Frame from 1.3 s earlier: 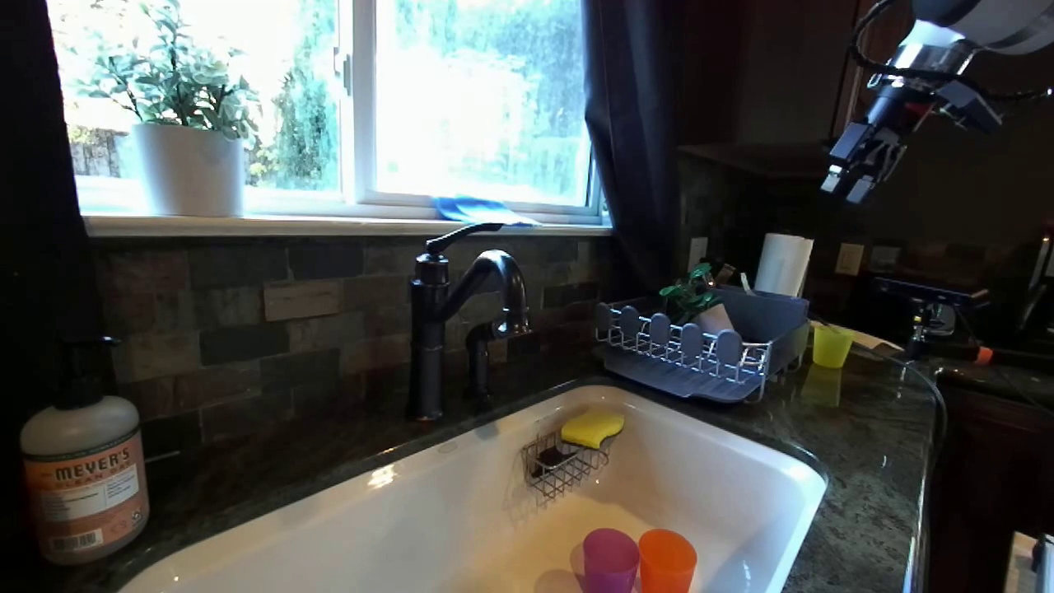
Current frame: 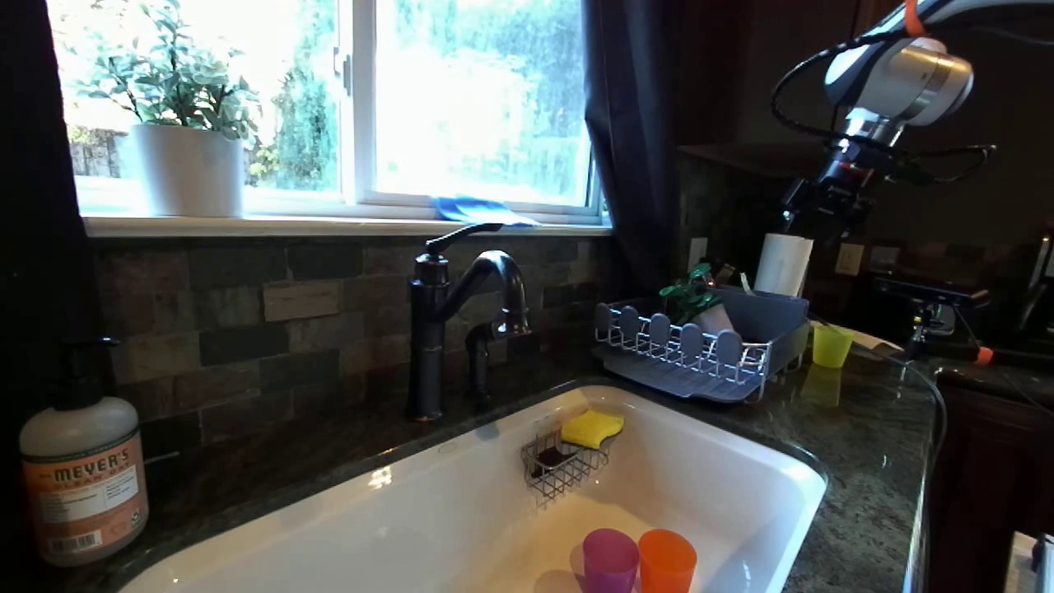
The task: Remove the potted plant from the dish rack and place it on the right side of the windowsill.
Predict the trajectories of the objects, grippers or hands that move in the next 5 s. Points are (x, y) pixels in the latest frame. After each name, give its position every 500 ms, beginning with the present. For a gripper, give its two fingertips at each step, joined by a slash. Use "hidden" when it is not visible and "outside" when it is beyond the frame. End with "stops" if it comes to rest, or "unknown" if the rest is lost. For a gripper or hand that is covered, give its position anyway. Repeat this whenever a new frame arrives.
gripper: (829, 246)/(788, 233) (793, 256)/(751, 243) (798, 257)/(755, 244) (780, 276)/(735, 264) (765, 293)/(723, 283) (766, 307)/(725, 298) (759, 305)/(722, 297) (747, 308)/(719, 302) (742, 308)/(713, 302) (746, 299)/(708, 291) (732, 303)/(697, 293)

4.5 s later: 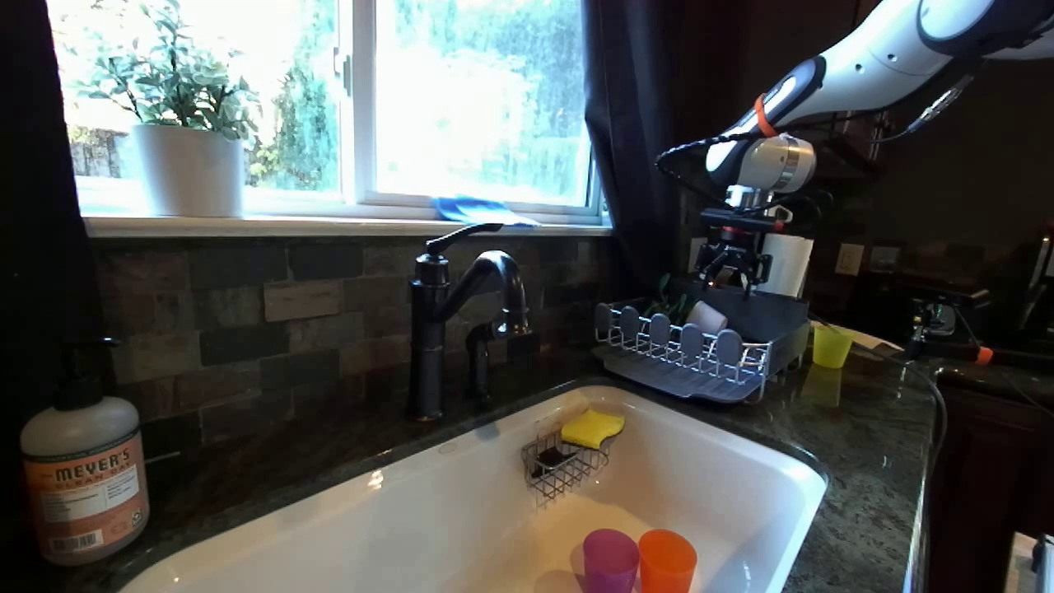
gripper: (746, 299)/(708, 291) (730, 303)/(696, 293) (721, 308)/(689, 298) (716, 307)/(700, 303) (726, 302)/(725, 301) (736, 302)/(718, 297) (732, 299)/(693, 288) (723, 306)/(687, 298) (733, 302)/(691, 298) (731, 309)/(690, 307) (721, 312)/(701, 312)

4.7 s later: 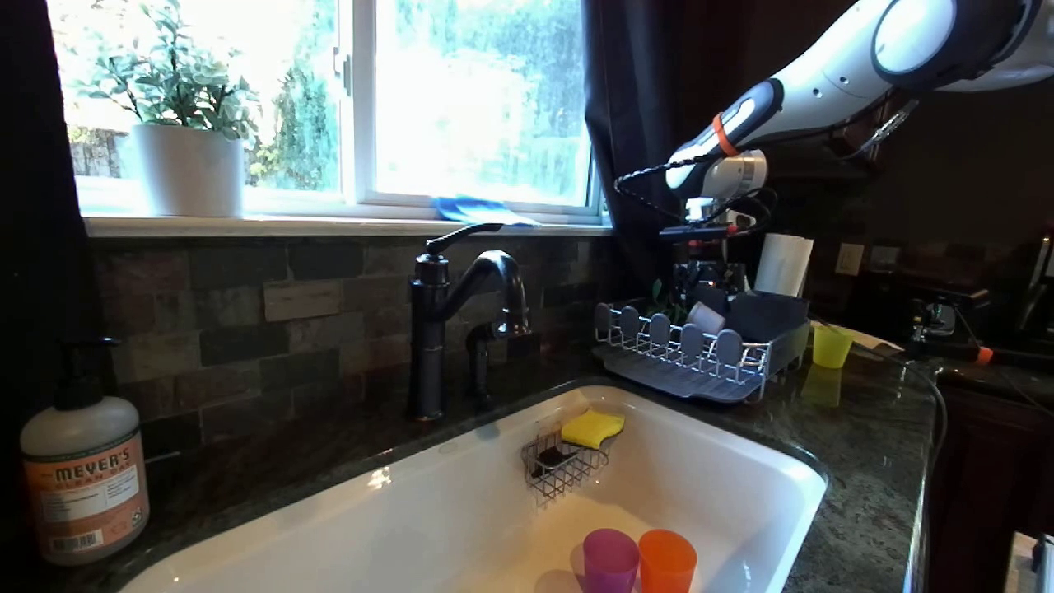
small potted plant: (690, 311) (693, 308) (696, 306) (693, 308) (690, 311) (690, 311) (692, 309) (695, 307) (697, 303) (704, 289) (703, 272)
gripper: (729, 312)/(692, 310) (717, 311)/(704, 311) (717, 309)/(708, 309) (718, 279)/(718, 279) (732, 283)/(714, 282) (723, 290)/(685, 285) (719, 301)/(681, 296) (713, 308)/(689, 304) (717, 307)/(712, 306) (733, 307)/(730, 307) (728, 279)/(724, 279)

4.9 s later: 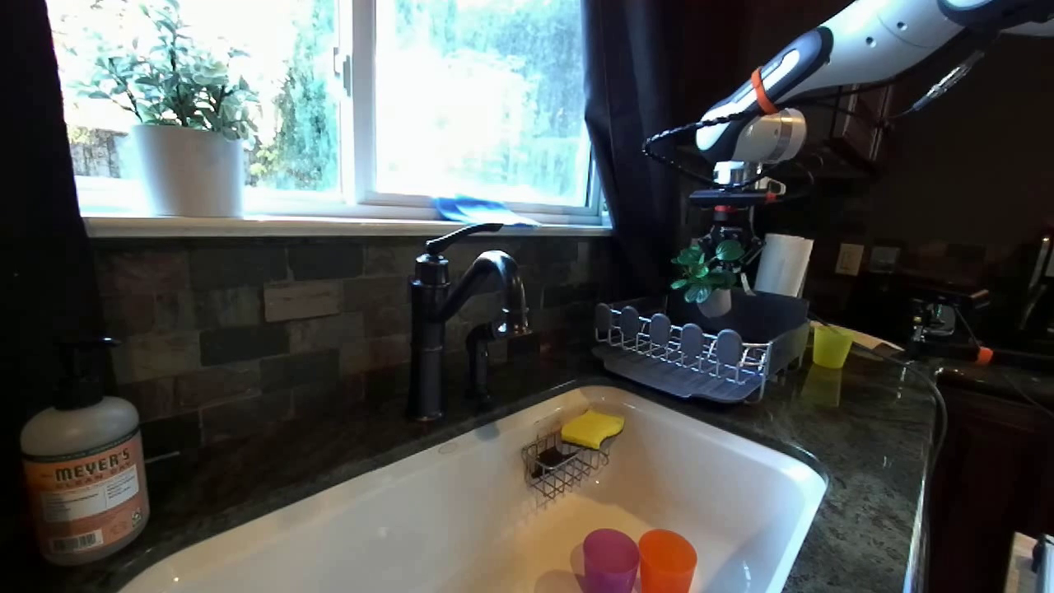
small potted plant: (710, 277) (663, 241) (633, 219) (615, 195) (604, 169) (594, 143) (593, 145) (593, 156) (571, 163) (559, 171) (554, 180)
gripper: (731, 283)/(727, 283) (680, 253)/(677, 252) (636, 226)/(633, 224) (635, 229)/(632, 227) (618, 213)/(616, 212) (603, 156)/(601, 155) (603, 160)/(601, 159) (602, 169)/(600, 168) (576, 179)/(574, 178) (565, 184)/(563, 183) (560, 192)/(559, 192)

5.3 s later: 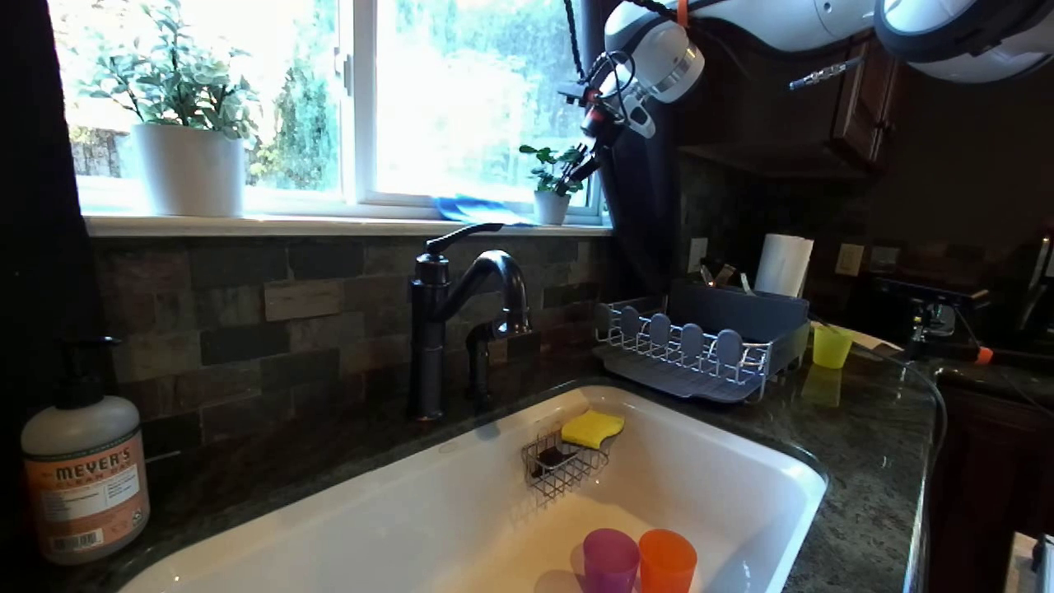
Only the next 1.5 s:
gripper: (560, 195)/(559, 194) (562, 192)/(555, 186) (571, 163)/(558, 150) (606, 155)/(583, 141)

